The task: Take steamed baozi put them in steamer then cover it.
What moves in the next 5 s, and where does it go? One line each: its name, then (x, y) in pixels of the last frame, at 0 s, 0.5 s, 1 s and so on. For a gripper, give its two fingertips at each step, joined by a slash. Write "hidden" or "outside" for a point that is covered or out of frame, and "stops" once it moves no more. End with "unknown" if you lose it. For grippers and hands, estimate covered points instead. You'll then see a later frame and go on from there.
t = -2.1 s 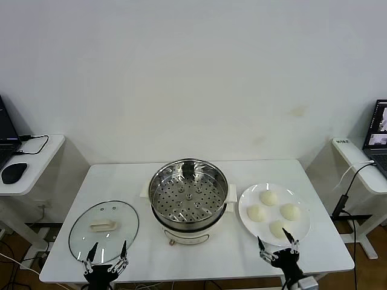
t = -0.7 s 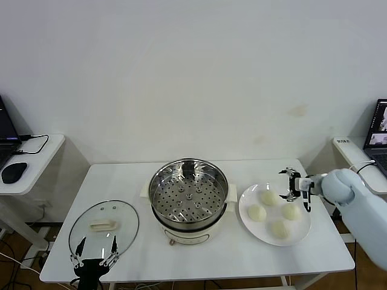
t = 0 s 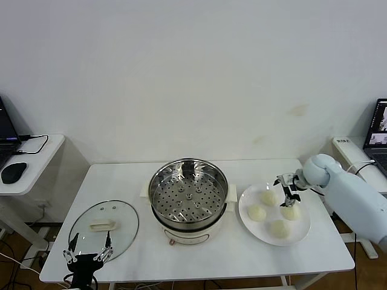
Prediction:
white baozi: (269, 198) (269, 198) (269, 197) (270, 190) (257, 179) (225, 176) (193, 173) (186, 176) stops
robot's left gripper: (77, 234)/(108, 232) (74, 234)/(105, 232) (74, 234)/(104, 232) (74, 231)/(104, 230) (76, 230)/(106, 228) (75, 230)/(105, 228) (73, 228)/(103, 225) (73, 227)/(103, 224) (72, 224)/(102, 222) (74, 218)/(104, 216) (71, 219)/(101, 217)
robot's right gripper: (274, 186)/(279, 205) (270, 190)/(275, 207) (269, 191)/(273, 205) (270, 182)/(273, 195) (249, 152)/(252, 167) (198, 149)/(204, 163) (182, 167)/(193, 178) (181, 172)/(195, 181) (184, 157)/(201, 173) (236, 156)/(246, 178) (264, 181)/(270, 203)

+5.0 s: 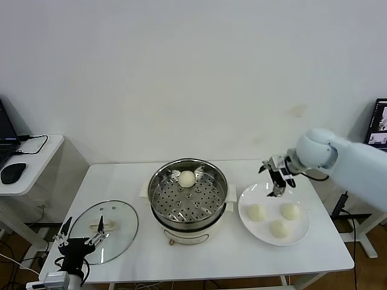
white baozi: (257, 213) (257, 213) (257, 213) (257, 211) (256, 193) (233, 167) (194, 168) (170, 187) (167, 193) stops
robot's right gripper: (264, 181)/(270, 203) (262, 197)/(269, 218) (256, 203)/(261, 222) (257, 206)/(260, 219) (260, 181)/(263, 196) (225, 152)/(227, 167) (179, 168)/(180, 183) (169, 183)/(170, 199) (173, 178)/(175, 201) (220, 166)/(225, 189) (275, 187)/(282, 210)

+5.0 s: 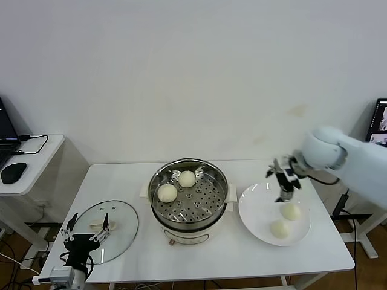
white baozi: (279, 229) (279, 229) (279, 229) (280, 228) (282, 225) (271, 203) (253, 170) (213, 172) (191, 193) (189, 207) (187, 211)
robot's left gripper: (77, 214)/(106, 214) (76, 217)/(106, 217) (75, 217)/(104, 217) (74, 216)/(104, 216) (74, 215)/(104, 215) (76, 212)/(106, 212) (73, 212)/(103, 212) (66, 214)/(97, 213) (62, 215)/(93, 213) stops
robot's right gripper: (275, 187)/(282, 210) (289, 211)/(297, 234) (285, 216)/(292, 239) (281, 219)/(286, 238) (281, 218)/(285, 234) (281, 197)/(285, 212) (252, 158)/(255, 174) (200, 168)/(208, 183) (185, 192)/(199, 202) (182, 205)/(198, 213) (187, 184)/(208, 198)

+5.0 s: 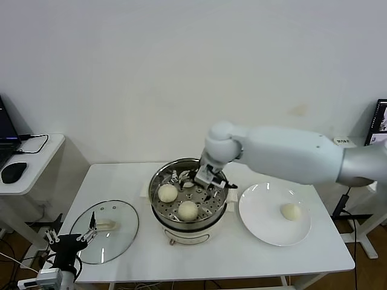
white baozi: (291, 211) (291, 211) (291, 211) (291, 211) (291, 211) (291, 209) (286, 195) (255, 170) (217, 174) (206, 186) (207, 190)
robot's left gripper: (62, 214)/(93, 212) (67, 211)/(97, 210) (69, 212)/(99, 212) (67, 214)/(97, 214) (66, 214)/(96, 214) (66, 214)/(97, 214) (68, 211)/(99, 212) (69, 211)/(100, 211) (67, 211)/(98, 211) stops
robot's right gripper: (187, 184)/(208, 198) (240, 168)/(253, 189) (283, 186)/(291, 207) (296, 197)/(301, 218) (291, 202)/(295, 220) (291, 205)/(293, 217) (290, 187)/(292, 199) (251, 160)/(253, 173) (215, 170)/(216, 184) (208, 181)/(210, 194) (209, 178)/(210, 198)

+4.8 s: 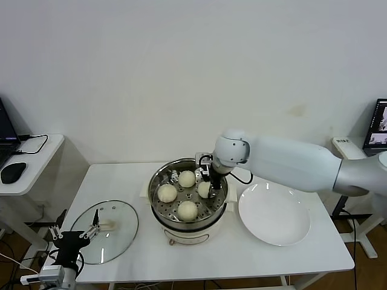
glass lid with cream handle: (103, 232) (103, 232) (103, 232) (103, 232) (103, 232) (103, 232) (103, 232) (103, 232) (101, 231) (98, 229) (95, 224)
robot's left gripper: (66, 211)/(97, 210) (67, 210)/(97, 210) (68, 210)/(98, 210) (72, 216)/(102, 216) (74, 214)/(100, 222) (83, 224)/(94, 239) (90, 216)/(95, 231) (93, 207)/(98, 222) (94, 202)/(100, 215) (96, 208)/(98, 213) (88, 204)/(89, 205)
robot's right gripper: (209, 183)/(210, 197) (209, 168)/(210, 190) (219, 151)/(211, 173) (246, 145)/(228, 160) (301, 186)/(277, 191) (315, 221)/(290, 221) (318, 234)/(292, 233) (316, 240)/(291, 238) (315, 242)/(289, 241) (311, 242)/(285, 242) (306, 238)/(281, 239)

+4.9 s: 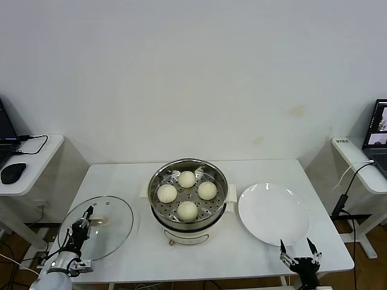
glass lid with cream handle: (96, 228) (95, 211) (102, 195) (142, 187) (171, 188) (185, 190) (187, 191) stops
robot's left gripper: (91, 206)/(92, 207) (71, 190)/(72, 192) (93, 168)/(94, 170) (134, 160)/(135, 162) (166, 160)/(166, 162) (177, 162)/(178, 163) (184, 165)/(184, 166) (184, 166)/(184, 168) (182, 162)/(184, 172) (165, 168)/(177, 187) (122, 198)/(150, 209)
robot's right gripper: (307, 239)/(282, 239) (302, 236)/(277, 238) (295, 233)/(270, 237) (289, 234)/(265, 238) (288, 235)/(264, 240) (286, 236)/(262, 241) (286, 236)/(262, 241) (285, 236)/(261, 242) stops

